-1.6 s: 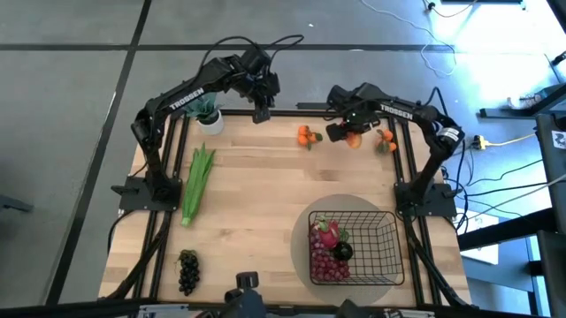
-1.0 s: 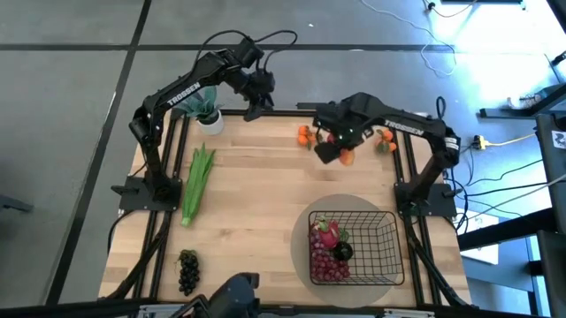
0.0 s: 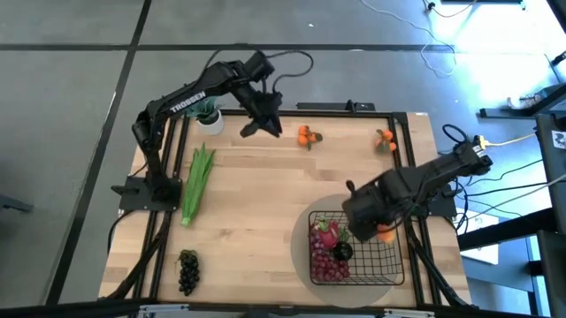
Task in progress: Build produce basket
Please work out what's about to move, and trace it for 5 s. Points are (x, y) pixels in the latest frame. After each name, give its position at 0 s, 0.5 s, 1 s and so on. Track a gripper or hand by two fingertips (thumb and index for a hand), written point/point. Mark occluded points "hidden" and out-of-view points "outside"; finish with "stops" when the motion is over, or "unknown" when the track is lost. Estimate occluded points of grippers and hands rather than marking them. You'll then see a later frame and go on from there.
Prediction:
red-yellow mango: (383, 227) (375, 235) (369, 241) (365, 244) (362, 246) stops
robot's left gripper: (283, 131)/(281, 135) (289, 148)/(287, 152) (290, 148)/(288, 151) (290, 148)/(288, 151) (287, 141)/(286, 145) (285, 135)/(284, 138) (280, 122)/(280, 125) (275, 109)/(275, 112) (277, 107)/(278, 110) stops
robot's right gripper: (370, 232)/(383, 223) (364, 243)/(374, 234) (360, 245)/(369, 236) (358, 247)/(370, 235) (355, 236)/(369, 222) (356, 202)/(370, 189) (365, 151)/(383, 142) (371, 137)/(390, 132) stops

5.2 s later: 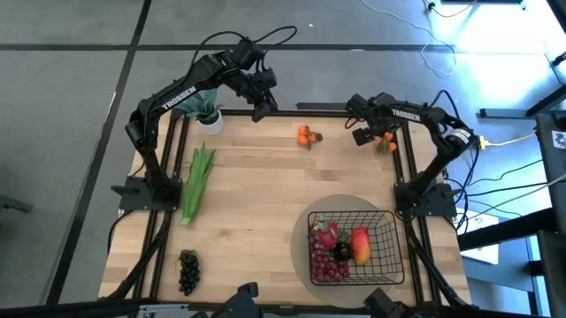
small orange fruit cluster: (386, 141) (384, 141) (382, 140) (375, 149) (368, 193) (379, 237) stops
human hand: outside outside outside outside outside outside (495, 38)/(493, 46) (386, 41)/(385, 49) (282, 49)/(282, 57) (198, 82)/(203, 88) (129, 141)/(136, 146)
robot's left gripper: (278, 106)/(279, 109) (278, 106)/(279, 109) (278, 106)/(279, 109) (281, 113)/(280, 117) (281, 123)/(280, 126) (287, 142)/(285, 145) (290, 153)/(288, 156) (290, 153)/(288, 157) (288, 154)/(286, 157) (269, 159)/(269, 162) (248, 148)/(249, 152)
robot's right gripper: (375, 138)/(387, 133) (381, 136)/(384, 135) (381, 134)/(382, 134) (370, 137)/(370, 137) (364, 187)/(364, 187) (384, 224)/(384, 224) (380, 231)/(380, 231) (380, 231)/(381, 231) (376, 233)/(380, 229) (360, 197)/(365, 192) (356, 185)/(359, 179)

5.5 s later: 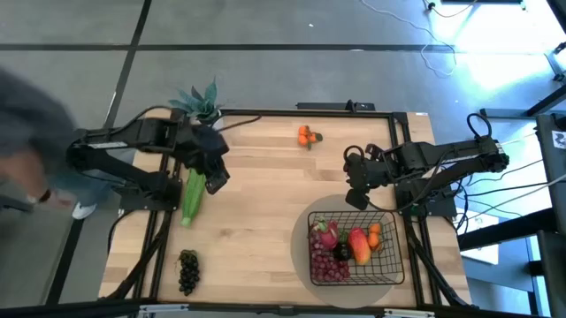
robot's left gripper: (230, 173)/(232, 176) (209, 190)/(212, 191) (206, 199)/(210, 201) (184, 236)/(189, 237) (185, 253)/(189, 254) (187, 263)/(191, 264) stops
robot's right gripper: (347, 181)/(350, 175) (331, 179)/(332, 172) (330, 174)/(332, 168) (331, 175)/(332, 168) (331, 182)/(331, 176) stops

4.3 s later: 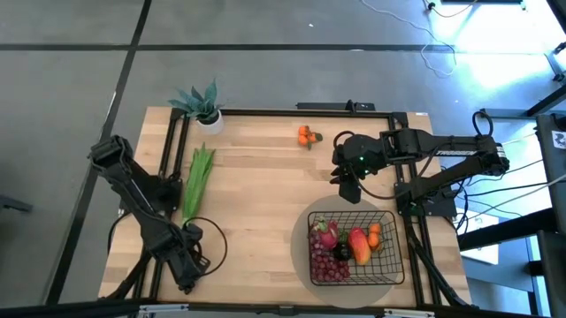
black grape bunch: (188, 272) (188, 272) (188, 272) (188, 272) hidden (229, 230) (268, 215) (300, 216) (318, 232) (331, 247) (338, 247)
robot's left gripper: (187, 259)/(190, 261) (187, 258)/(191, 260) (188, 259)/(189, 259) (193, 258)/(193, 258) (204, 247)/(204, 247) (227, 229)/(227, 229) (263, 207)/(263, 207) (295, 213)/(295, 213) (318, 231)/(318, 231) (327, 243)/(327, 243) (338, 241)/(338, 241)
robot's right gripper: (331, 182)/(332, 176) (331, 182)/(332, 176) (331, 182)/(332, 176) (331, 182)/(332, 176) (333, 189)/(334, 184) (344, 195)/(343, 189) (360, 190)/(358, 184) (367, 184)/(365, 177) stops

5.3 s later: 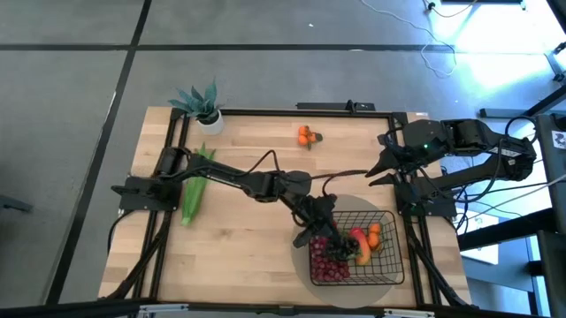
black grape bunch: (341, 248) (350, 228) (348, 226) (346, 225) (346, 225) (346, 226) (351, 228) stops
robot's left gripper: (341, 241)/(341, 241) (350, 222)/(350, 222) (350, 221)/(350, 221) (346, 220)/(346, 220) (344, 219)/(344, 219) (344, 213)/(344, 216) (342, 192)/(342, 196) (303, 158)/(305, 161) (269, 151)/(272, 154) (252, 142)/(255, 145) (245, 135)/(248, 138)
robot's right gripper: (369, 185)/(367, 178) (369, 185)/(367, 178) (369, 184)/(367, 178) (369, 185)/(367, 178) (373, 193)/(370, 187) (374, 193)/(370, 187) (374, 193)/(370, 187) (361, 179)/(359, 173) (327, 157)/(328, 152) (311, 143)/(312, 138) (313, 131)/(314, 126)

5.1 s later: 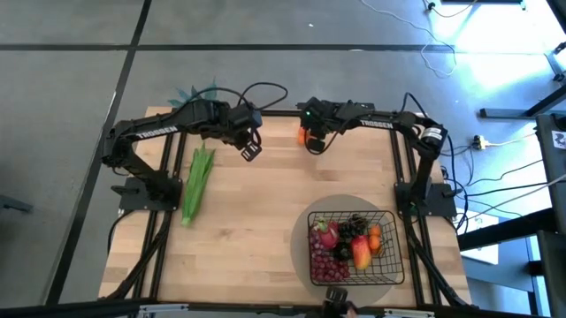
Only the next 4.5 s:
small orange fruit cluster: (309, 137) (309, 137) (309, 137) (309, 137) (309, 137) (308, 137) (308, 138) (306, 139) (303, 143) (300, 146)
robot's right gripper: (314, 130)/(315, 125) (315, 129)/(316, 124) (315, 128)/(316, 127) (313, 130)/(313, 130) (313, 133)/(314, 128) (309, 135)/(311, 130) (313, 137)/(314, 131) (313, 135)/(314, 133) (310, 135)/(310, 135) (306, 140)/(306, 140)

